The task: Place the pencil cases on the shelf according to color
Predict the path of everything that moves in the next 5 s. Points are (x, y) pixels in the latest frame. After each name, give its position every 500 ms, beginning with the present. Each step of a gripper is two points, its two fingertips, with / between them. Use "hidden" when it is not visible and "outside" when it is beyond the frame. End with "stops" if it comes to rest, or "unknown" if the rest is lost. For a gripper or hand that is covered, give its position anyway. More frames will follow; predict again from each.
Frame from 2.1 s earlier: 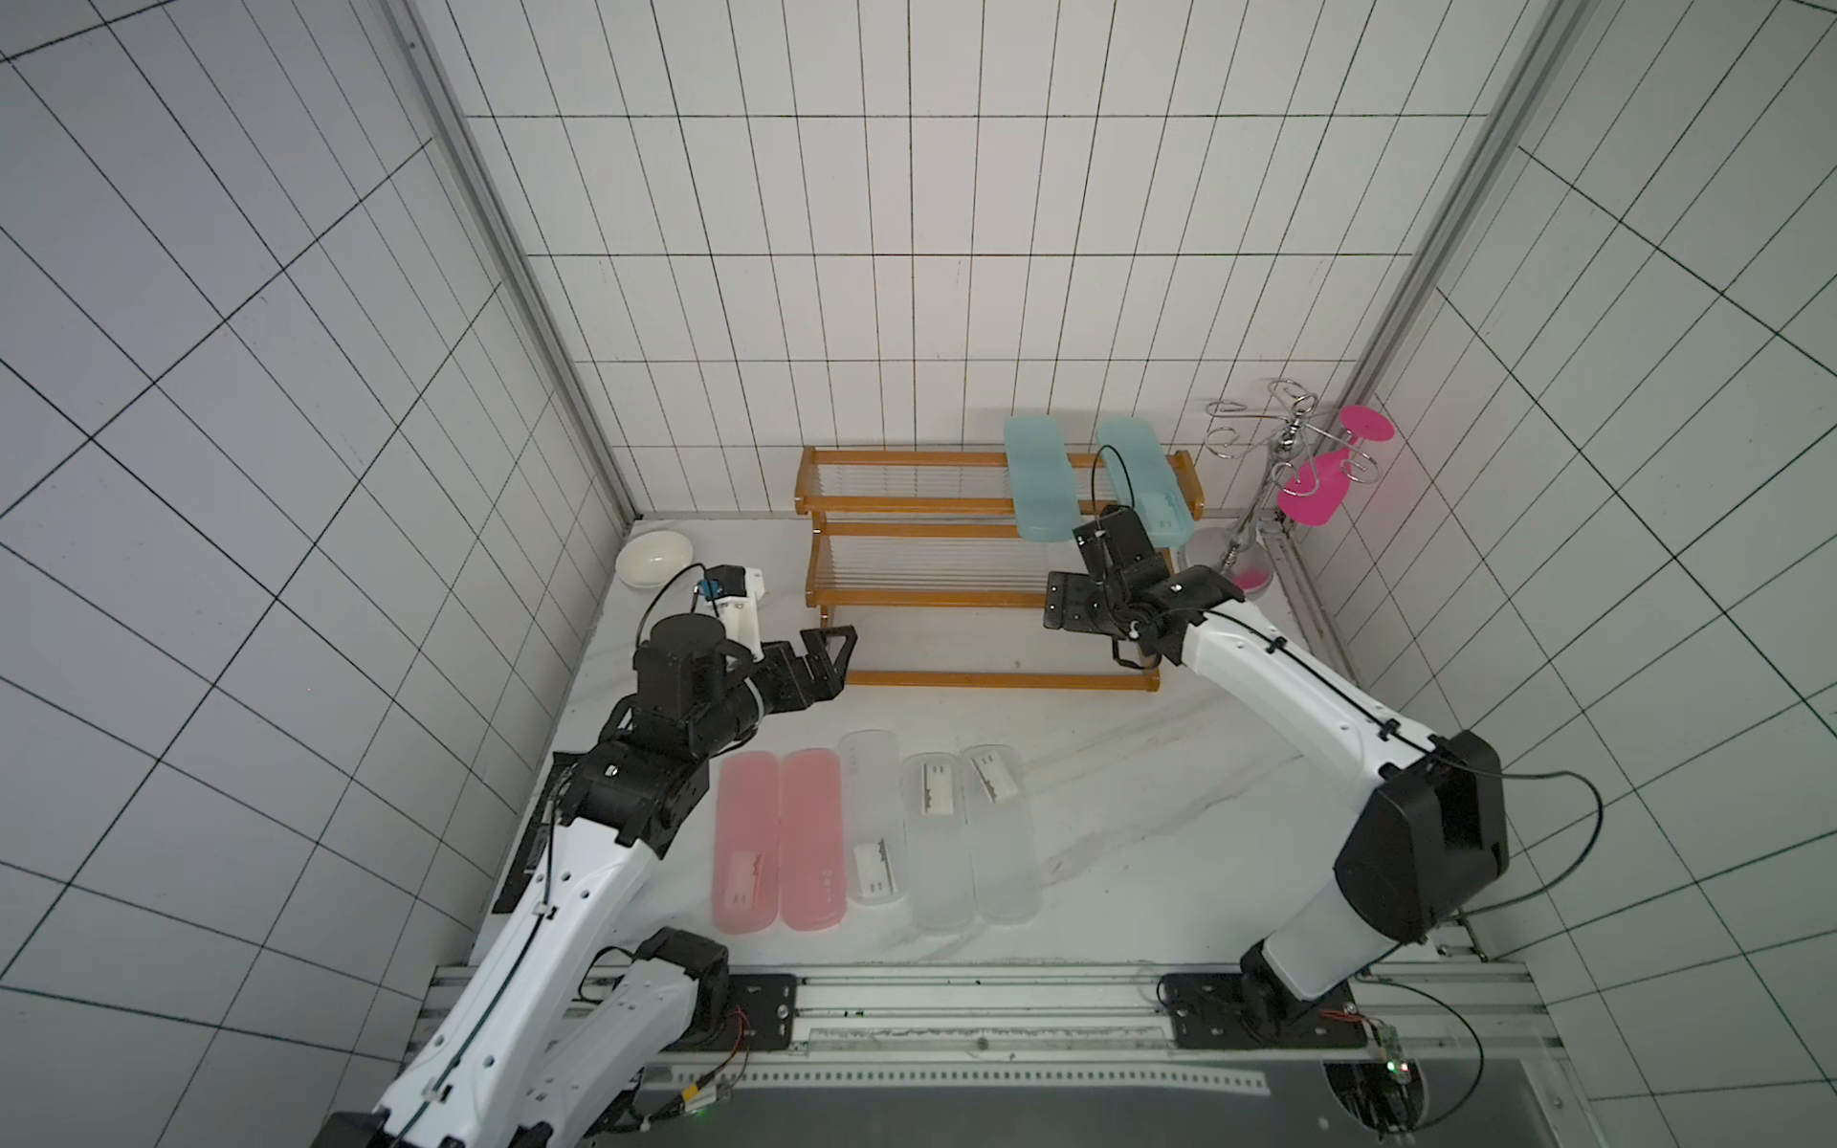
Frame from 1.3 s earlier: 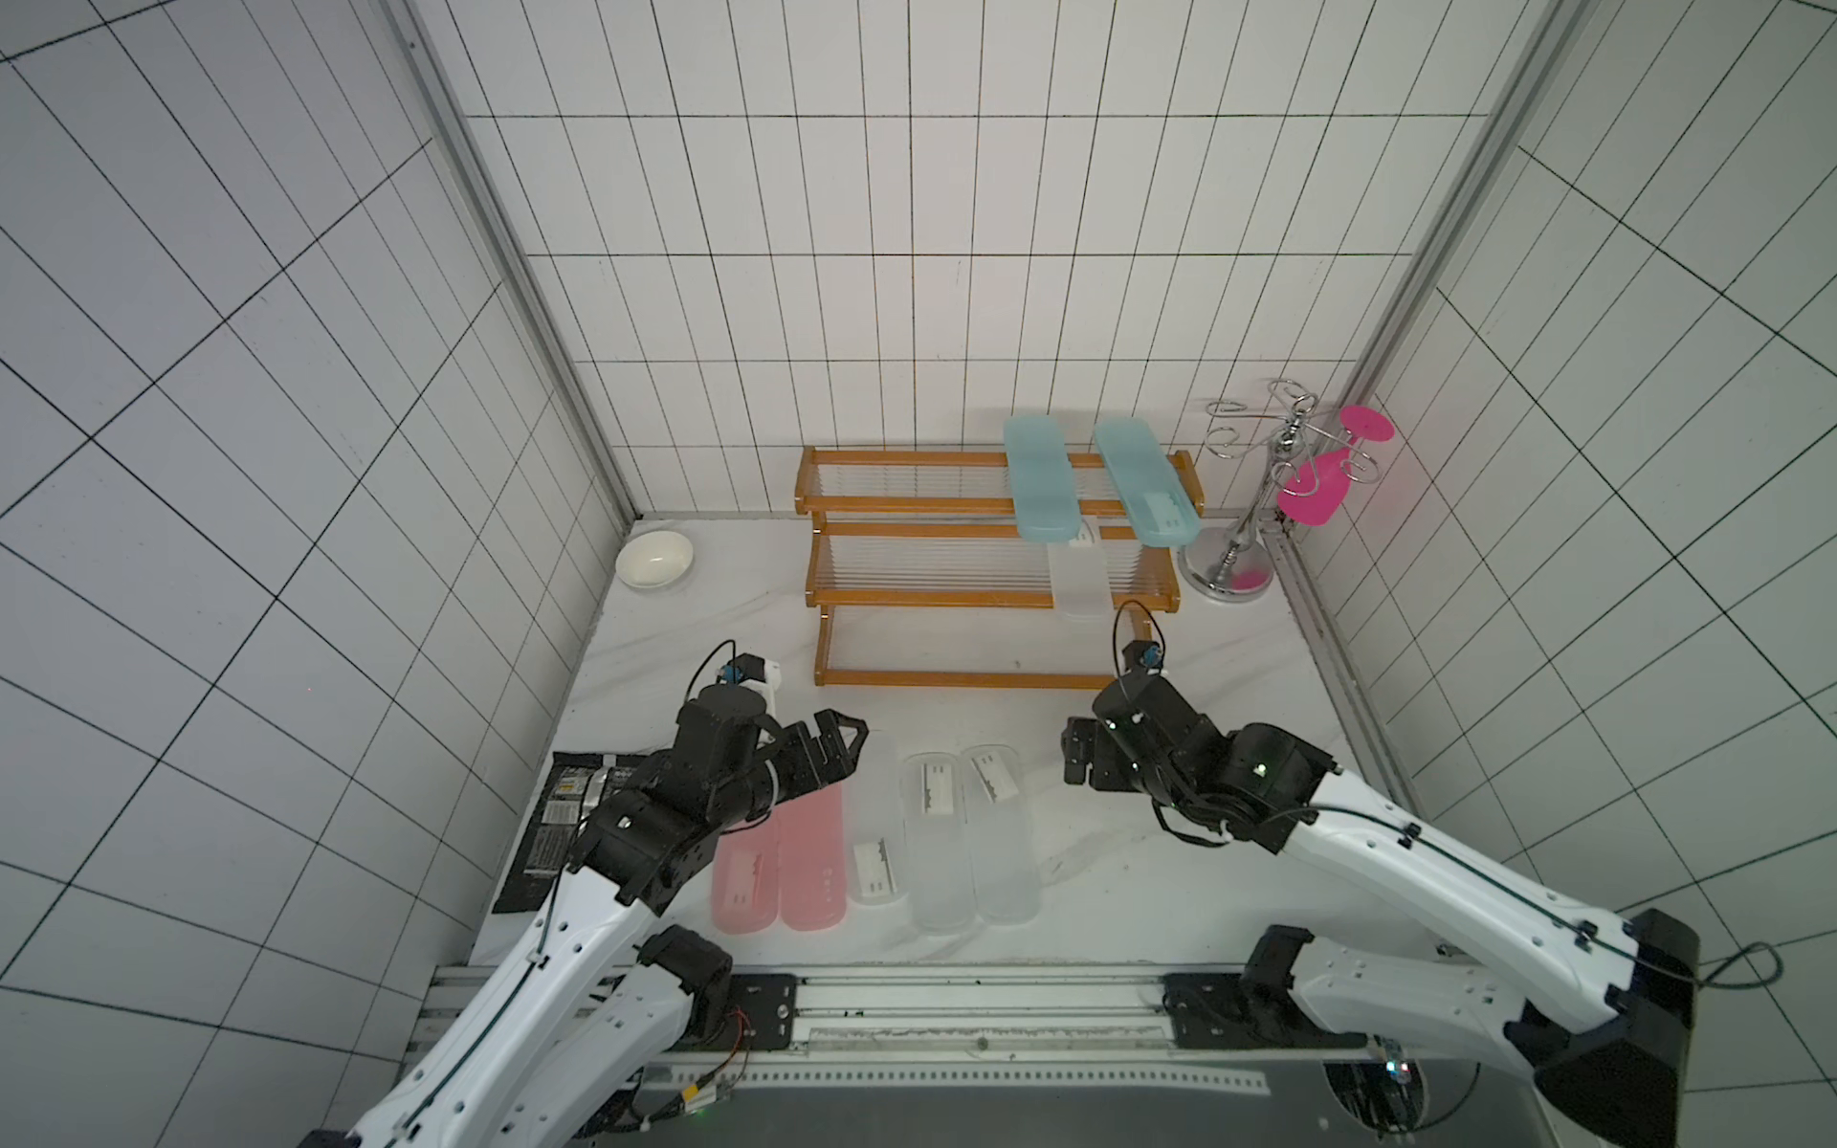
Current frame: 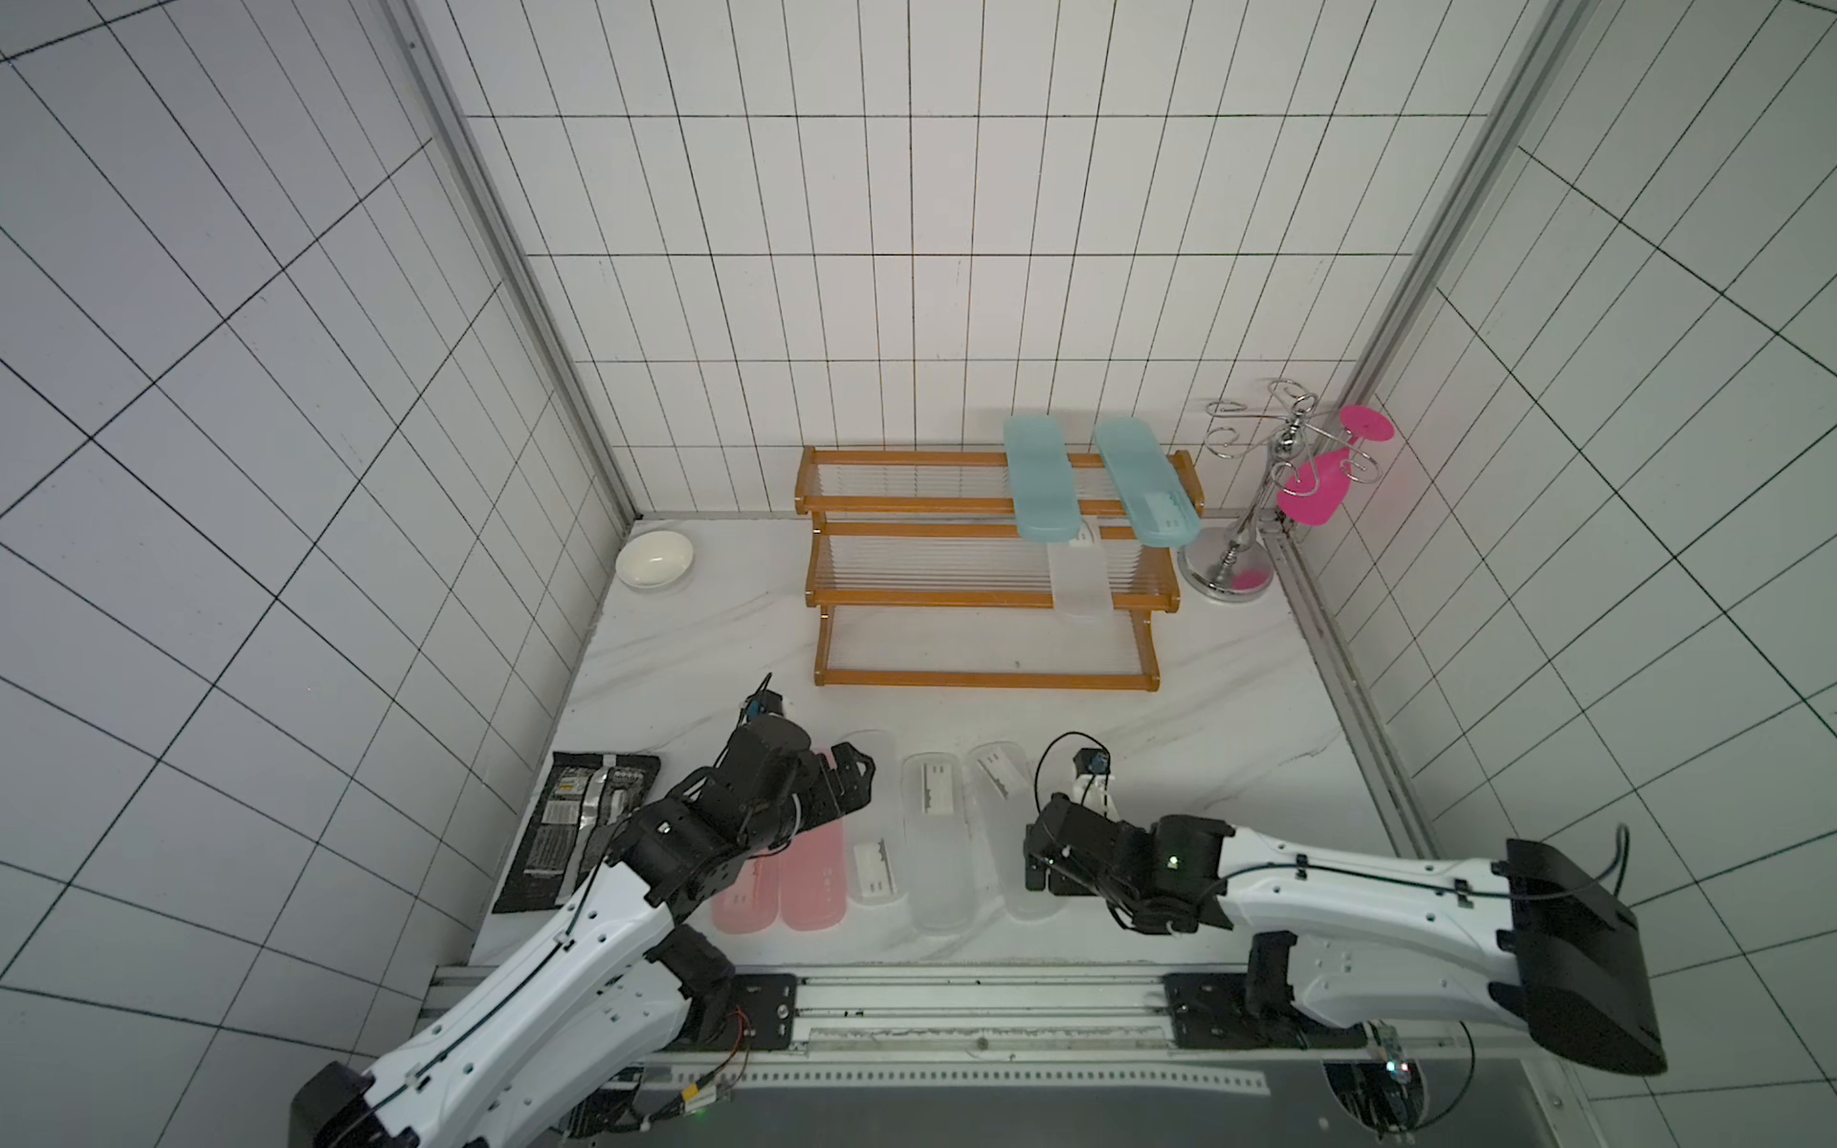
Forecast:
clear pencil case: (1010, 829) (1009, 829) (1007, 829) (1007, 829) (1007, 829) (1011, 828) (1033, 813) (1031, 735) (1016, 639) (1002, 580) (996, 566)
robot's left gripper: (808, 792)/(871, 765) (790, 783)/(854, 755) (782, 787)/(847, 759) (782, 787)/(847, 759) (783, 787)/(848, 759) (781, 779)/(847, 752) (753, 751)/(821, 726) (777, 732)/(846, 712) (761, 701)/(822, 667) (783, 686)/(842, 659) (792, 688)/(851, 663)
robot's right gripper: (1026, 850)/(1098, 849) (1019, 882)/(1094, 869) (998, 896)/(1075, 881) (1000, 904)/(1075, 888) (997, 904)/(1068, 889) (994, 897)/(1052, 886) (1011, 889)/(1071, 879) (999, 839)/(1062, 826) (987, 702)/(1049, 698) (979, 637)/(1038, 635) (977, 614)/(1033, 613)

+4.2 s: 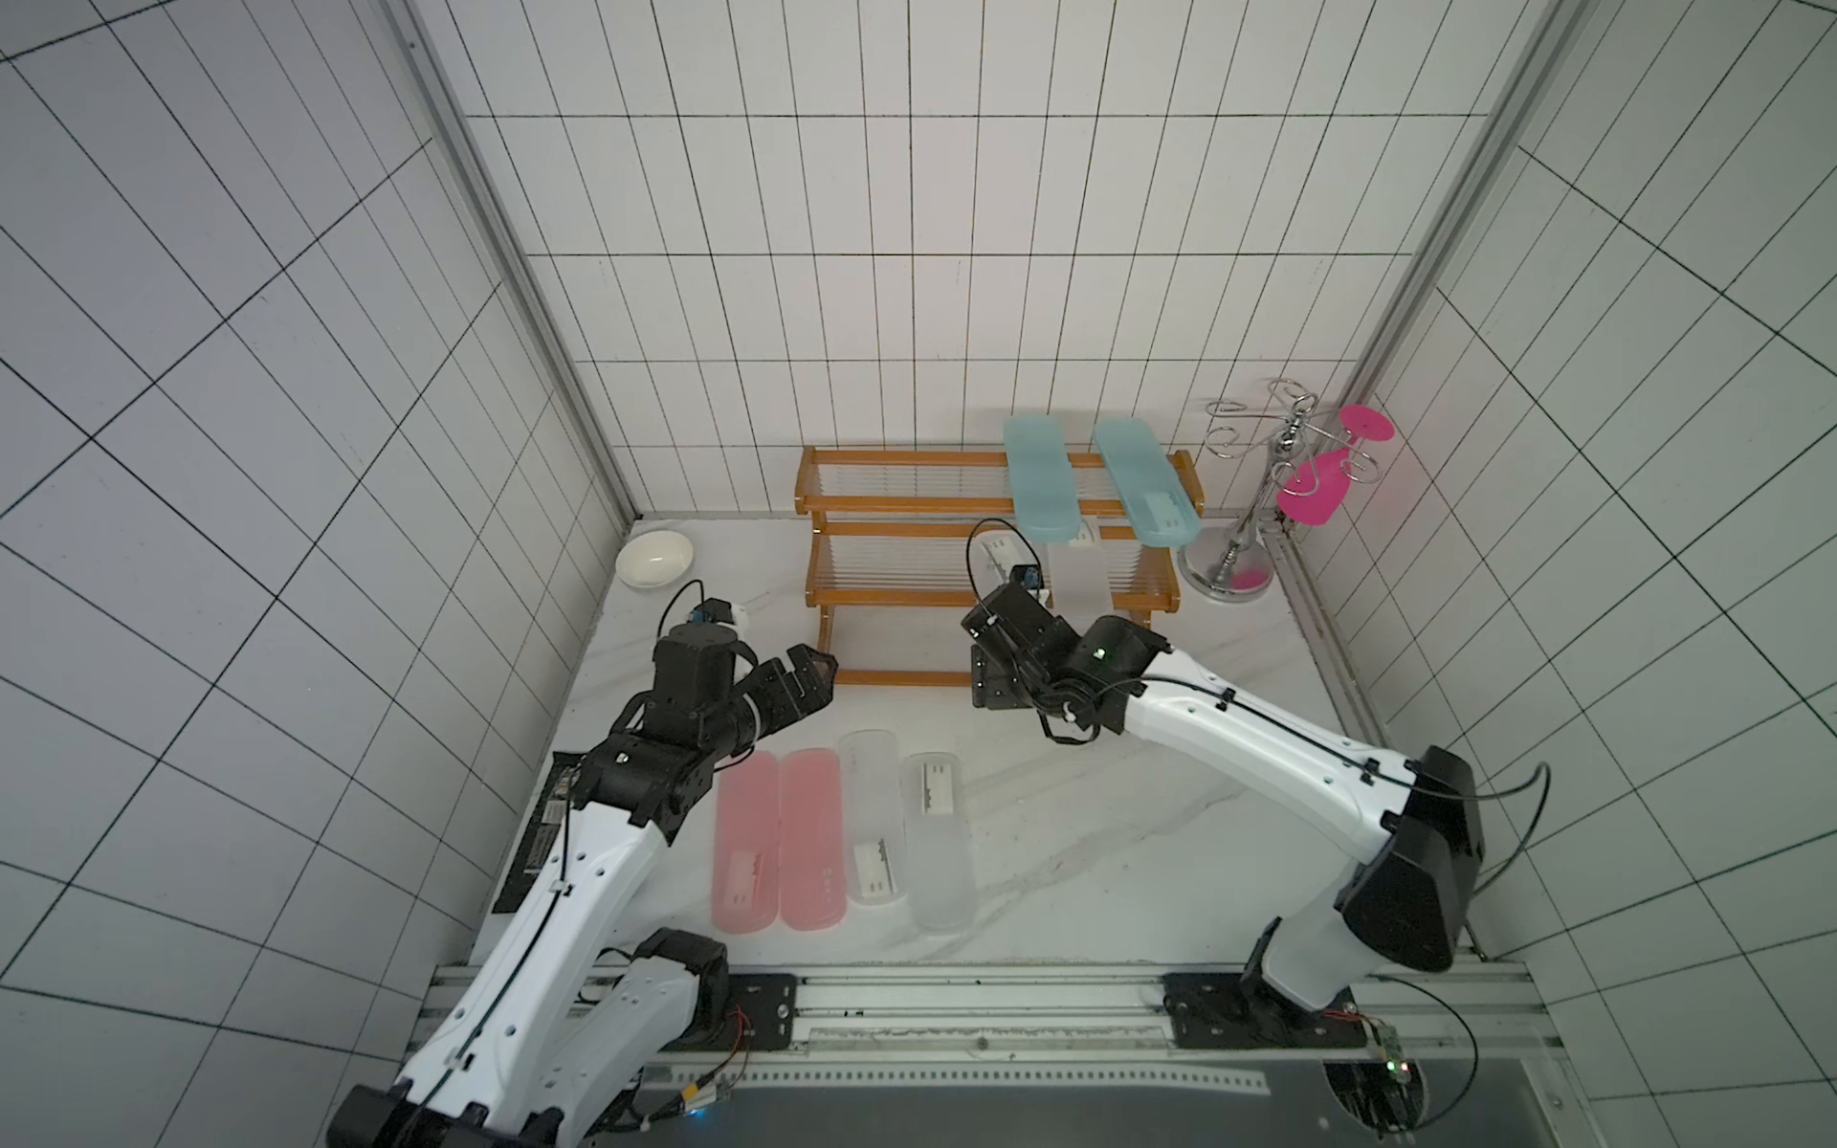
clear pencil case: (1010, 600) (998, 570) stops
clear pencil case: (939, 841) (939, 841) (939, 841) (939, 841) (939, 841) (939, 841) (939, 841) (951, 847) (981, 854) stops
robot's left gripper: (775, 694)/(834, 663) (786, 693)/(845, 666) (795, 688)/(854, 664) (798, 689)/(856, 666) (782, 697)/(840, 672) (812, 760)/(873, 737) (734, 785)/(798, 743) (736, 802)/(799, 758) (757, 802)/(822, 763) (757, 786)/(822, 747) (758, 785)/(822, 748)
robot's right gripper: (984, 669)/(1045, 666) (974, 622)/(1031, 621) (976, 602)/(1031, 602) (964, 598)/(1028, 598) (953, 617)/(1027, 613) (956, 714)/(1033, 702) (925, 822)/(996, 808) (905, 847)/(975, 834) (980, 834)/(1054, 828) (991, 837)/(1064, 841) (968, 809)/(1039, 819)

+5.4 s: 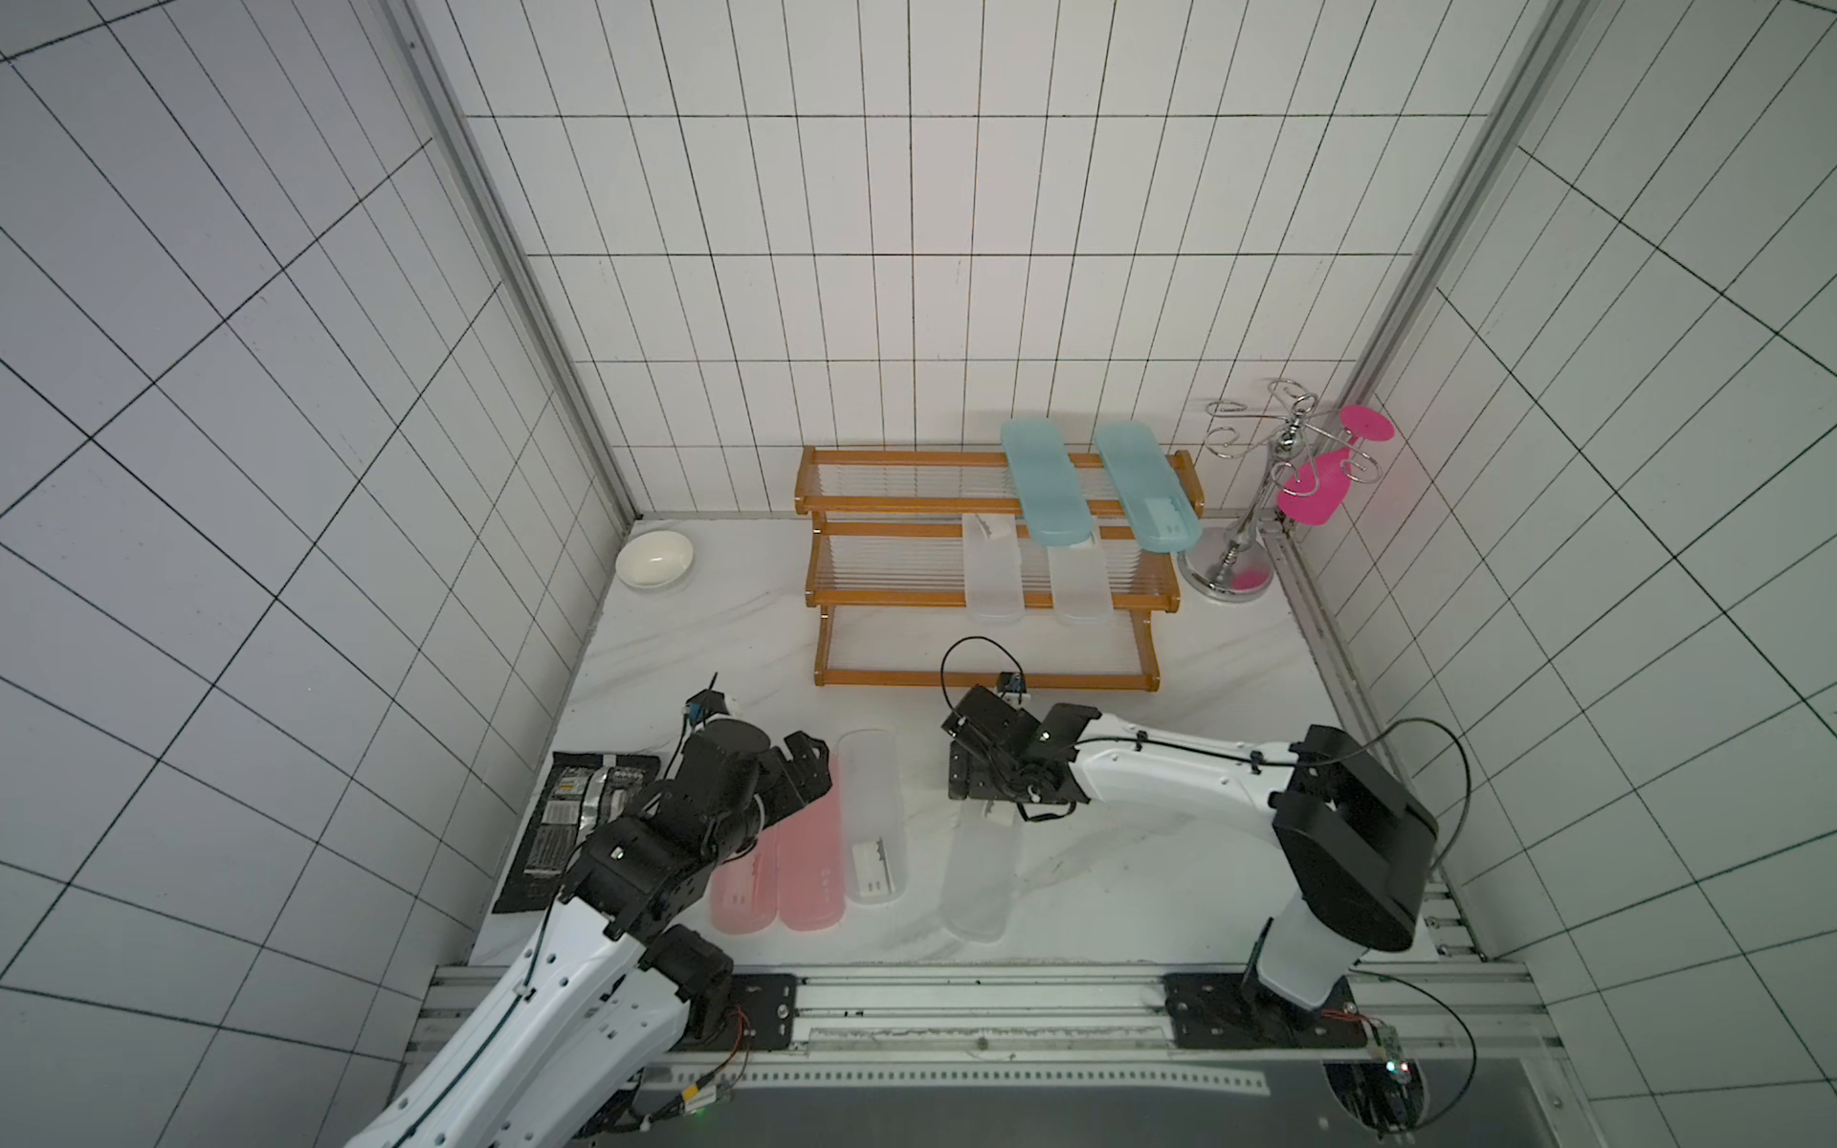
clear pencil case: (984, 847) (982, 847) (1005, 847) (1019, 850) (1025, 852) (1026, 846) (1014, 803) (988, 732) (965, 667) (939, 610) (920, 579)
robot's left gripper: (762, 785)/(825, 748) (754, 788)/(817, 751) (755, 790)/(818, 754) (762, 793)/(826, 757) (763, 792)/(827, 757) (762, 792)/(825, 755) (744, 744)/(810, 709) (741, 707)/(804, 669) stops
robot's right gripper: (960, 775)/(1031, 777) (954, 850)/(1032, 845) (963, 885)/(1040, 885) (1001, 894)/(1080, 894) (994, 920)/(1071, 918) (1007, 919)/(1069, 916) (993, 875)/(1058, 870) (981, 807)/(1046, 797) (939, 737)/(1001, 728) (909, 681)/(968, 676) (889, 640)/(945, 640)

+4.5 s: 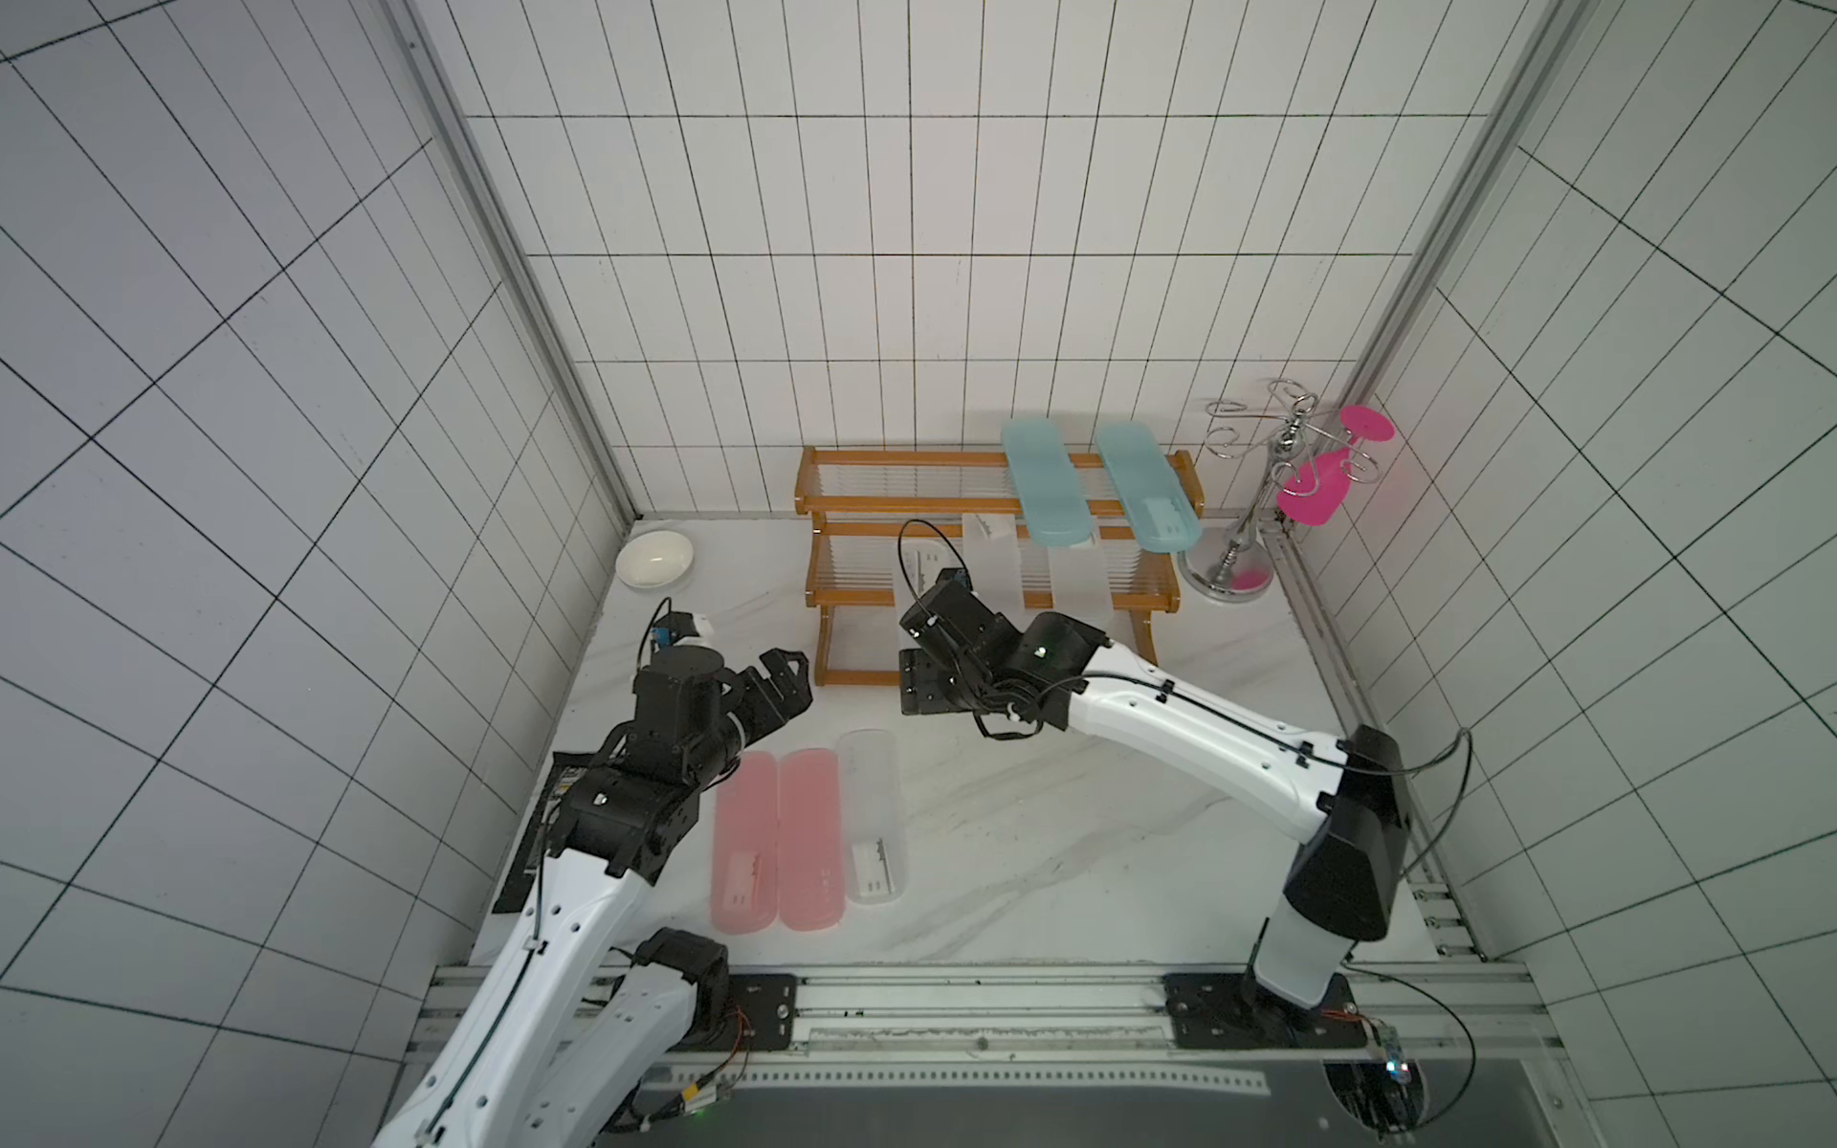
clear pencil case: (936, 606) (918, 577) (926, 564) stops
clear pencil case: (873, 815) (873, 815) (873, 815) (873, 815) (873, 815) (873, 815) (873, 815) (873, 813) (902, 802) stops
robot's left gripper: (742, 696)/(804, 659) (746, 700)/(807, 665) (758, 711)/(818, 678) (773, 719)/(830, 687) (758, 731)/(818, 697) (744, 758)/(807, 720) (738, 776)/(796, 727) (735, 777)/(794, 727) (747, 776)/(808, 732) (747, 764)/(812, 723) (729, 759)/(794, 716)
robot's right gripper: (905, 678)/(964, 673) (889, 638)/(945, 638) (903, 609)/(958, 614) (897, 598)/(962, 604) (898, 595)/(970, 604) (935, 810)/(1008, 796) (879, 875)/(952, 852) (843, 861)/(913, 839) (883, 845)/(952, 833) (922, 836)/(991, 817) (907, 860)/(974, 831)

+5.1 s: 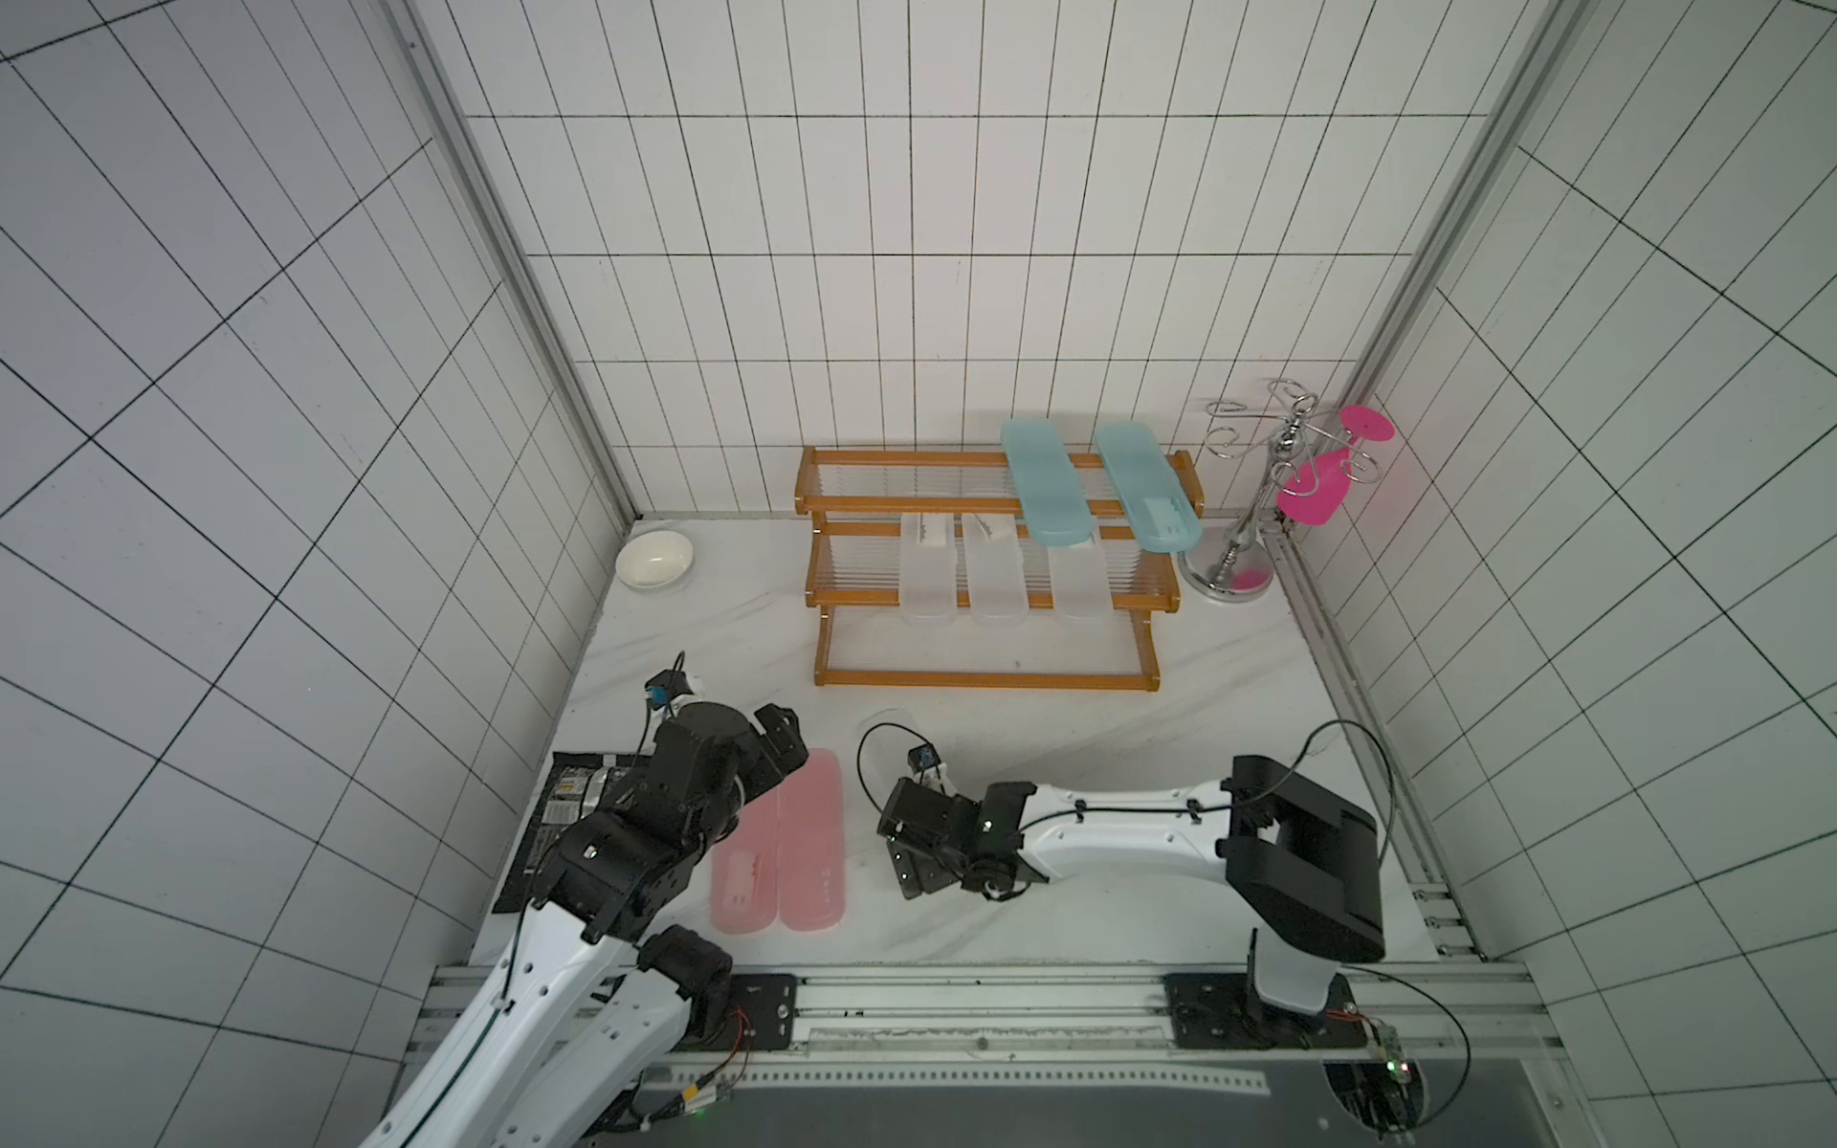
clear pencil case: (913, 801) (910, 798) (918, 786) (918, 741) (905, 685) (877, 621) (860, 585) (858, 572) stops
robot's left gripper: (728, 759)/(794, 716) (728, 759)/(795, 718) (726, 759)/(793, 718) (704, 732)/(773, 690) (684, 708)/(753, 662) (686, 692)/(756, 649) (681, 686)/(755, 646) (685, 682)/(761, 647) (688, 691)/(765, 658) (691, 703)/(765, 668) (744, 760)/(814, 725)
robot's right gripper: (905, 859)/(971, 829) (906, 858)/(969, 829) (924, 851)/(976, 829) (935, 824)/(991, 803) (896, 757)/(957, 743) (857, 680)/(917, 674) (845, 631)/(902, 629) (843, 617)/(897, 619) (838, 593)/(895, 600) (828, 586)/(893, 596) (903, 682)/(977, 680)

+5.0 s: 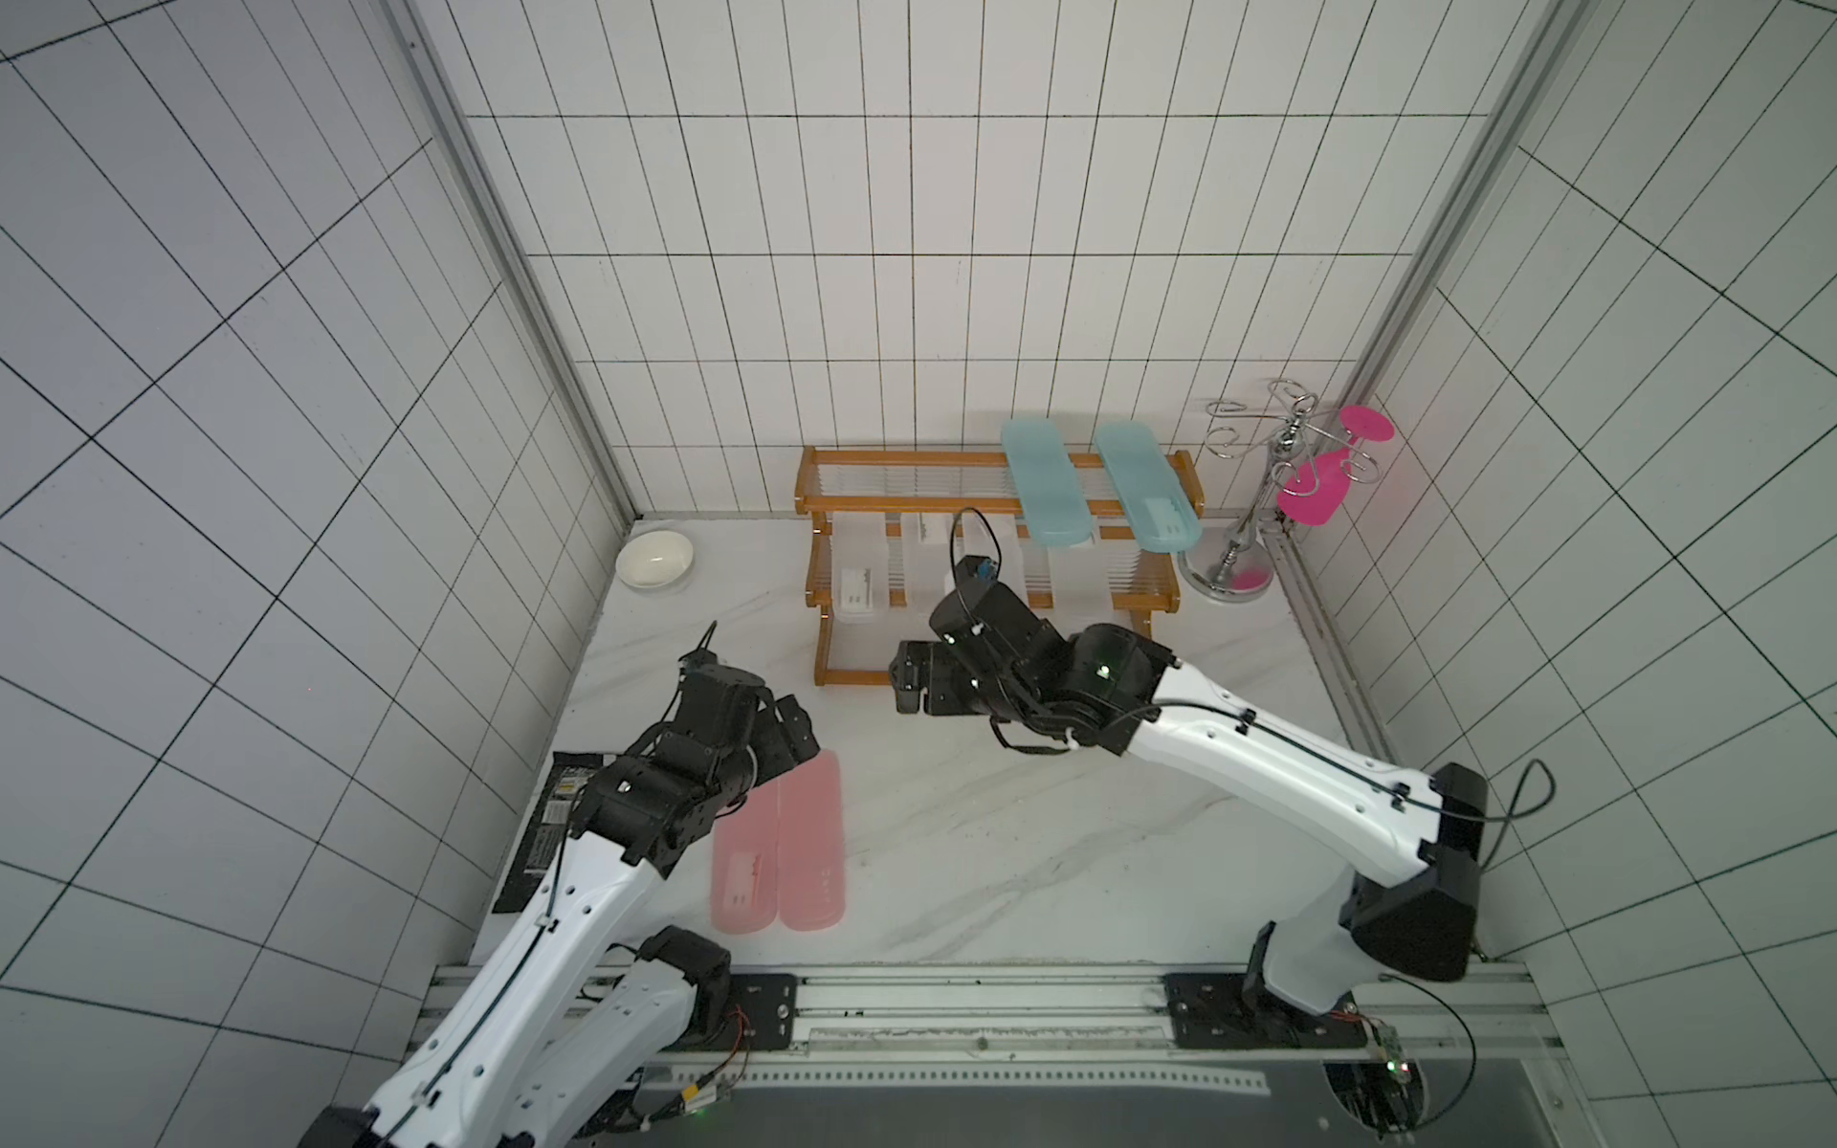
pink pencil case: (812, 838) (812, 838) (812, 838) (848, 852) (874, 861) (886, 861) (902, 861) (904, 861) (906, 861) (912, 864) (988, 856)
robot's left gripper: (738, 756)/(808, 720) (772, 819)/(841, 784) (769, 838)/(837, 803) (830, 839)/(901, 817) (805, 834)/(880, 816) (834, 865)/(909, 856) (864, 820)/(940, 804) (812, 874)/(888, 862) (824, 890)/(897, 879) (853, 887)/(925, 881) (949, 869)/(1021, 868)
robot's right gripper: (894, 669)/(969, 668) (1009, 806)/(1080, 791) (1076, 834)/(1149, 827) (1103, 836)/(1178, 834) (1096, 836)/(1171, 834) (1085, 838)/(1163, 836) (1080, 843)/(1152, 841) (996, 861)/(1048, 856) (943, 812)/(989, 814) (943, 772)/(989, 778) (1075, 749)/(1141, 759)

